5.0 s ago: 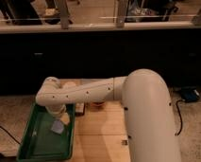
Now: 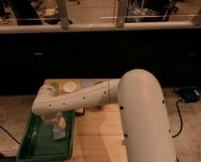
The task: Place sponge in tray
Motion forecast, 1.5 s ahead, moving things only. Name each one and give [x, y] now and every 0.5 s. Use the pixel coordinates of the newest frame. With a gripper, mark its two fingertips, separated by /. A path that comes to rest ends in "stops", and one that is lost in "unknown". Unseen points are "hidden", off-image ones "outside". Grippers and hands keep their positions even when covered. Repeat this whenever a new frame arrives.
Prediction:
robot's right gripper: [60, 130]/[47, 126] [55, 129]/[51, 127] stops

